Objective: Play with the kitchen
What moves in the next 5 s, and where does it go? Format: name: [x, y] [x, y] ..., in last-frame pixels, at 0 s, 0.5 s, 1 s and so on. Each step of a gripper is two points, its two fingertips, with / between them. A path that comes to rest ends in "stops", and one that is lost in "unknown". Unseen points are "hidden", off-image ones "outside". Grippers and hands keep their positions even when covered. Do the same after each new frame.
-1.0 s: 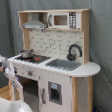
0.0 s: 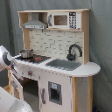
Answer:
white oven door with window and gray handle: [17, 91] [17, 91] [17, 91] [17, 91] [17, 91] [17, 91] [16, 92] [14, 92] hidden hidden hidden
white robot gripper: [23, 79]/[18, 73] [24, 81]/[19, 75] [25, 83]/[20, 77] [25, 83]/[20, 78] [26, 84]/[20, 78] [26, 86]/[21, 80] [24, 87]/[20, 81] [20, 87]/[17, 81] [15, 88]/[13, 81] [11, 88]/[10, 81] [8, 88]/[10, 81]

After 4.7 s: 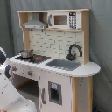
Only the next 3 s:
white robot gripper: [9, 88]/[10, 81] [8, 88]/[10, 81] [8, 87]/[10, 81] [8, 87]/[12, 80] [9, 86]/[13, 80] [10, 86]/[13, 79] [12, 85]/[15, 78]

